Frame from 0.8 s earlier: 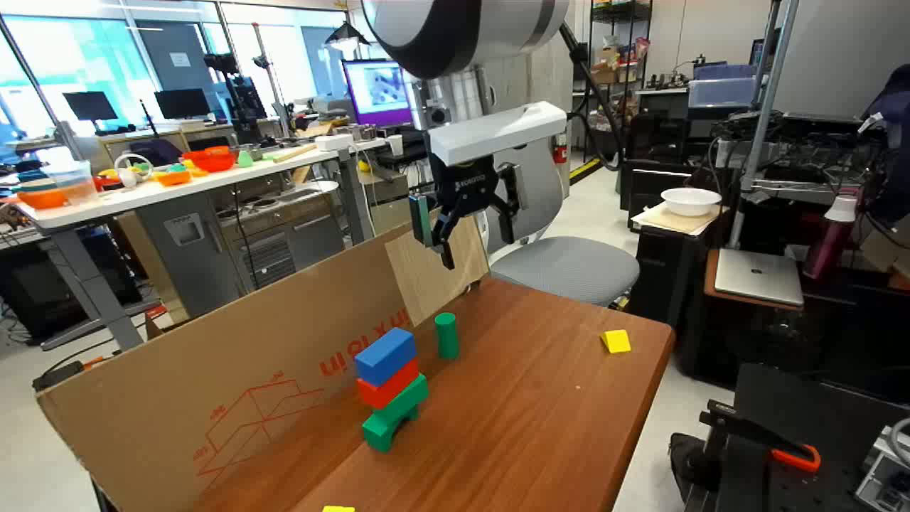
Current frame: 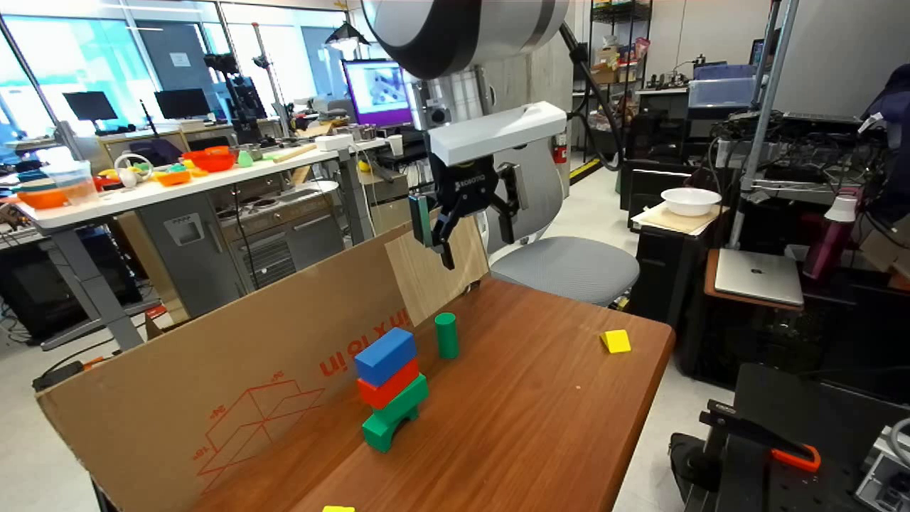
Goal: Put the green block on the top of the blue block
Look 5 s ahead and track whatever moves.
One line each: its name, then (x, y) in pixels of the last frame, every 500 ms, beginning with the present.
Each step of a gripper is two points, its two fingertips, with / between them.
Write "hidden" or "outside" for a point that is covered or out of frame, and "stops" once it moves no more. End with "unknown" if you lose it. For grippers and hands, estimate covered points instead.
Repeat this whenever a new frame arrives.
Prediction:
green cylinder block: (446, 336) (446, 336) (446, 336) (446, 336) (446, 336) (437, 328) (399, 288) (371, 261) (373, 269) (372, 295) (377, 308)
gripper: (506, 243)/(452, 267) (500, 256)/(449, 281) (484, 278)/(438, 304) (471, 305)/(429, 335) (463, 323)/(435, 346) (451, 321)/(436, 333) (418, 281)/(402, 293) (384, 247)/(365, 259) (393, 256)/(373, 268) (393, 285)/(371, 300) (394, 295)/(372, 311)

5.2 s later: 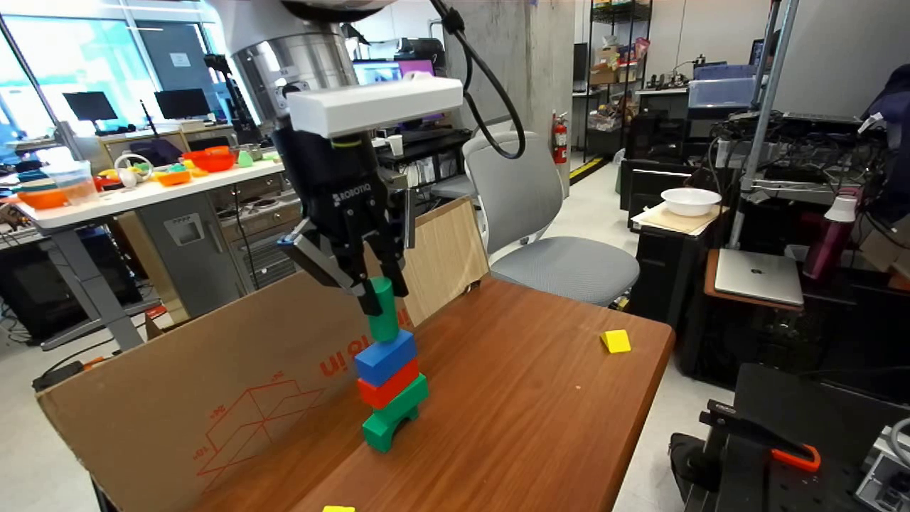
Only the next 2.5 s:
gripper: (400, 296)/(378, 312) (405, 298)/(383, 314) (407, 300)/(384, 318) (422, 290)/(365, 331) (417, 258)/(351, 299) (452, 235)/(392, 278)

